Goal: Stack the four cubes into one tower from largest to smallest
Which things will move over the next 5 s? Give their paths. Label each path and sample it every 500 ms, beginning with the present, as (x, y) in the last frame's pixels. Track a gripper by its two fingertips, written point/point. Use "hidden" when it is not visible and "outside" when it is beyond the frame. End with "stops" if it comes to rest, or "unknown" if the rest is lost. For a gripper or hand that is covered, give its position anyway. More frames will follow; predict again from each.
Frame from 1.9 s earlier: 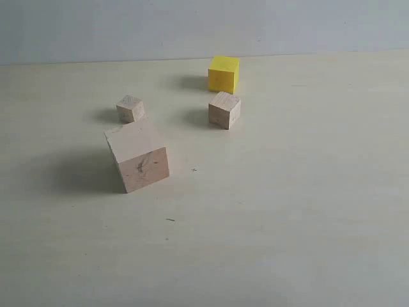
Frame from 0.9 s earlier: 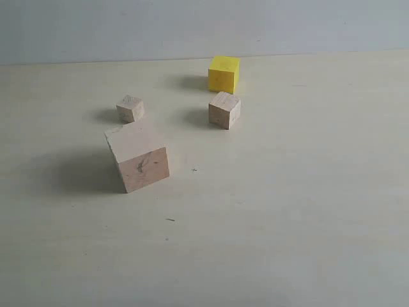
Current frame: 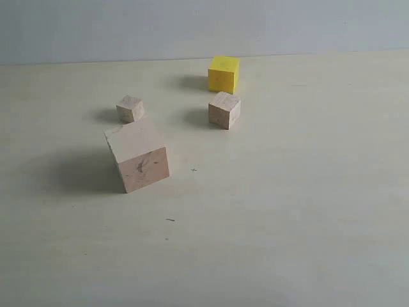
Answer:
robot's left gripper: outside outside outside outside outside outside outside outside (7, 125)/(66, 135) (94, 97)/(134, 129) (110, 80)/(147, 111)

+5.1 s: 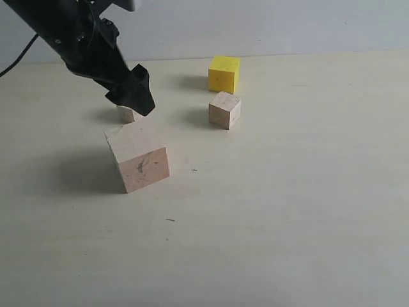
large wooden cube: (137, 155) (137, 155) (137, 155) (137, 155) (137, 155) (139, 156) (137, 159) (158, 155) (174, 164) (191, 173) (200, 180)
robot's left gripper: (112, 81)/(149, 111) (111, 84)/(140, 122) (116, 102)/(141, 140) (120, 118)/(143, 155) (128, 128)/(151, 164) (128, 142)/(145, 171) (127, 144)/(143, 174) (152, 137)/(159, 175) (181, 151)/(182, 194) (189, 156)/(190, 200) (197, 157)/(200, 201)

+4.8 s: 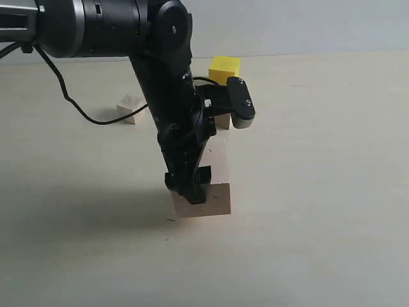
large wooden cube: (201, 178) (200, 183) (199, 188) (198, 190) (197, 190) (197, 188) (196, 180) (198, 182) (200, 184) stops
robot's left gripper: (196, 157)/(199, 201) (194, 170)/(197, 213) (193, 167)/(197, 209) (194, 171)/(196, 213) (195, 171)/(194, 213) (195, 171)/(194, 213) (194, 159)/(195, 202) (202, 155)/(205, 198) (198, 160)/(200, 205) (192, 130)/(197, 185) (172, 65)/(191, 128)

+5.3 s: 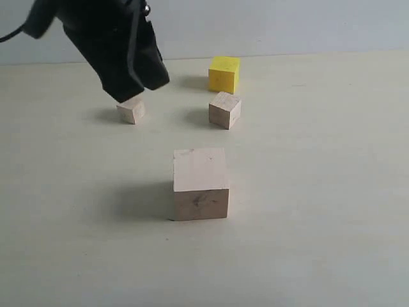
robot's left gripper: (153, 60)/(160, 80) (78, 58)/(79, 59) (7, 55)/(8, 55) outside outside outside outside outside outside outside outside
robot's right gripper: outside outside outside outside outside outside outside outside outside outside (370, 106)/(393, 108)

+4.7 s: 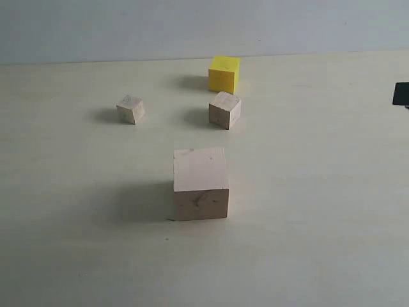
robot's left gripper: outside outside outside outside outside outside (83, 88)/(136, 98) (137, 68)/(188, 77) (187, 47)/(233, 56) (204, 61)/(245, 72) (204, 62)/(246, 73)
robot's right gripper: (405, 99)/(406, 99) (352, 108)/(398, 112) (327, 128)/(386, 127) (314, 136)/(371, 133) (264, 133)/(314, 120) (276, 114)/(292, 110) (357, 75)/(357, 75) (382, 87)/(382, 87) (397, 83)/(398, 83) outside outside

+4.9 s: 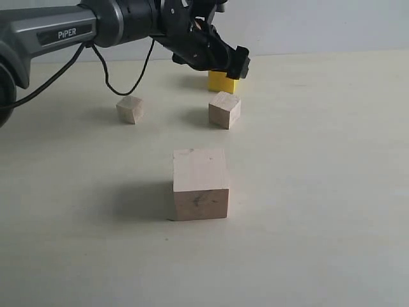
robot's left gripper: (204, 63)/(246, 74) (204, 63)/(246, 72) (216, 62)/(258, 74) (204, 77)/(238, 89) (190, 74)/(193, 75) (124, 60)/(124, 60) (83, 62)/(83, 62) (23, 21)/(24, 21) outside outside outside
robot's right gripper: outside outside outside outside outside (347, 108)/(389, 102) (264, 67)/(326, 62) (217, 60)/(268, 57) (206, 61)/(252, 55) (205, 80)/(248, 71) (205, 81)/(246, 70)

